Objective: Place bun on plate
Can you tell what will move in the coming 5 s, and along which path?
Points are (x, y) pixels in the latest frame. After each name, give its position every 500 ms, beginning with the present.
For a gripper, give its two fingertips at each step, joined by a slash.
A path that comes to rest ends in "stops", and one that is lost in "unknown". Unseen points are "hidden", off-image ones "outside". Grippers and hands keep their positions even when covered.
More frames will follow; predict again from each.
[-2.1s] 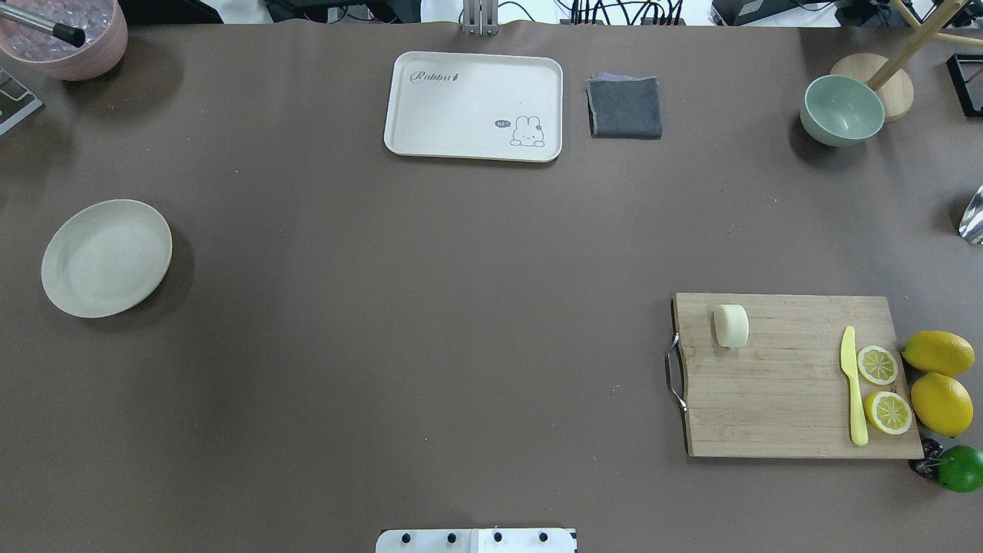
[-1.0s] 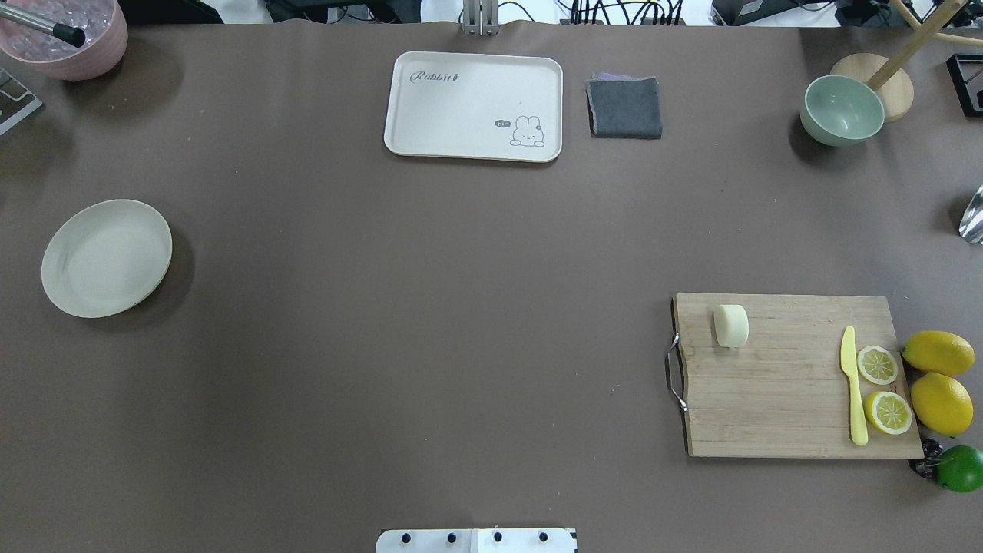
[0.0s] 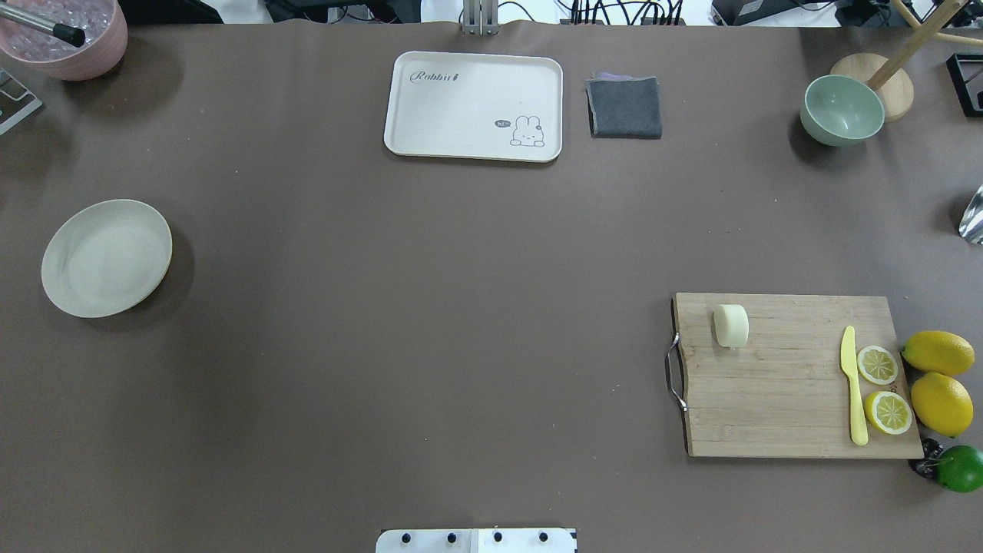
round cream plate: (106, 258) (106, 258) (106, 258) (106, 258) (106, 258) (106, 254) (106, 241) (106, 228) (120, 187) (205, 146) (358, 155)
robot's left gripper: outside outside outside/(46, 180) (23, 199)/(65, 211) (63, 214)/(99, 228) (70, 226)/(100, 239) (71, 234)/(87, 240) (62, 218)/(66, 219) (55, 173)/(57, 173) (139, 126)/(141, 125) (302, 148)/(304, 148)
robot's right gripper: (980, 104)/outside (979, 101)/outside (978, 100)/outside (978, 100)/outside (973, 86)/outside (972, 82)/outside (972, 83)/outside (971, 81)/outside (965, 79)/outside stops

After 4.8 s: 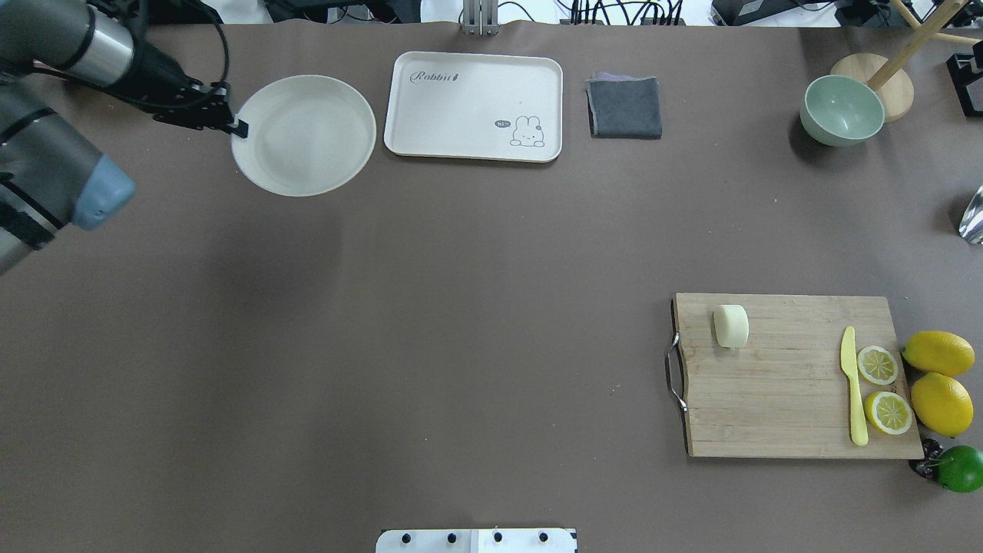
round cream plate: (303, 135) (437, 192) (485, 265) (497, 299) stops
robot's left gripper: (243, 132)/(245, 132) (379, 185)/(381, 185) (426, 259)/(429, 259) (427, 282)/(436, 282) (365, 246)/(414, 249) (266, 180)/(313, 188) (198, 146)/(246, 152) (169, 147)/(218, 153) (167, 146)/(216, 152) (162, 140)/(211, 145) (155, 139)/(205, 143)
robot's right gripper: (959, 81)/outside (956, 82)/outside (955, 82)/outside (950, 85)/outside (915, 82)/(976, 79) (816, 117)/(874, 117) (755, 193)/(811, 192) (706, 254)/(760, 249) (699, 287)/(754, 283) (707, 311)/(762, 303) (701, 314)/(753, 306)

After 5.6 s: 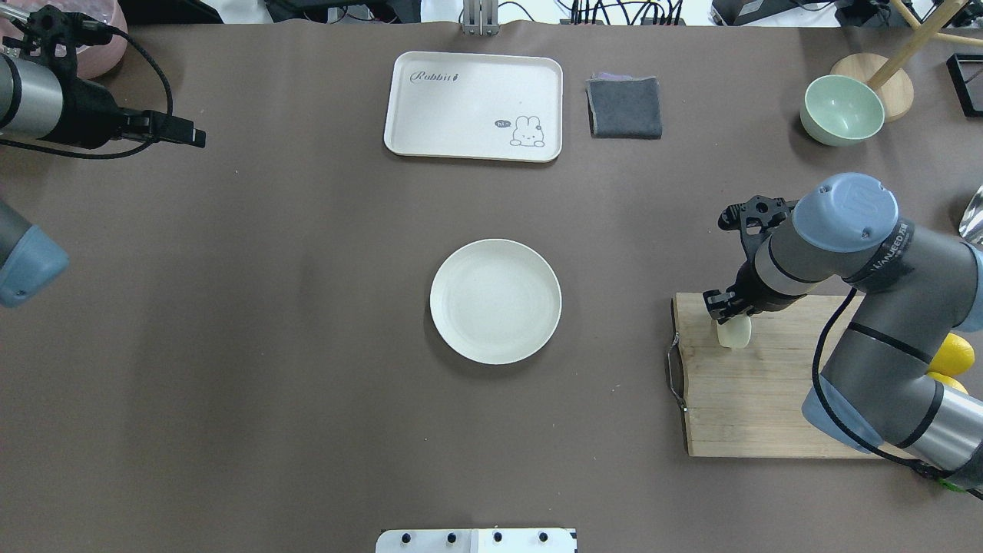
small white bun: (733, 326) (730, 310) (663, 252) (587, 246) (528, 271) (498, 275) stops
robot's left gripper: (152, 135)/(203, 139) (161, 136)/(212, 142) (181, 152)/(232, 156) (185, 156)/(235, 160) (183, 159)/(233, 162) (182, 158)/(233, 162) (164, 148)/(215, 151) (77, 85)/(132, 88) outside/(21, 7) outside outside
robot's right gripper: (713, 319)/(742, 314) (718, 304)/(725, 303) (656, 237)/(663, 235) (578, 232)/(583, 230) (519, 263)/(523, 262) (480, 284)/(507, 273) (482, 267)/(532, 248) (602, 175)/(653, 165) (751, 112)/(802, 101) (870, 98)/(924, 83) (930, 102)/outside

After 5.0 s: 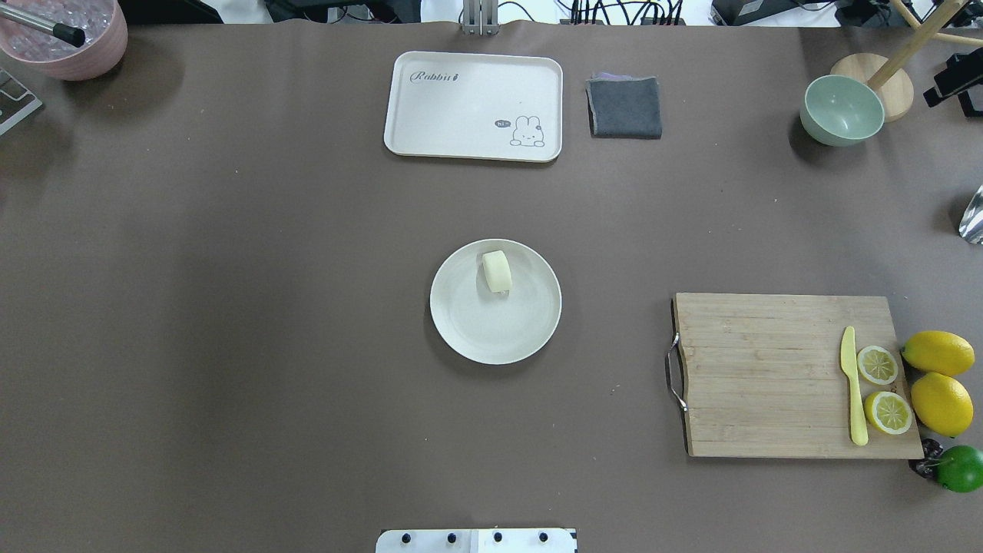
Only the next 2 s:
robot's right gripper: (927, 101)/outside (974, 116)/outside outside (981, 105)/outside (978, 104)/outside

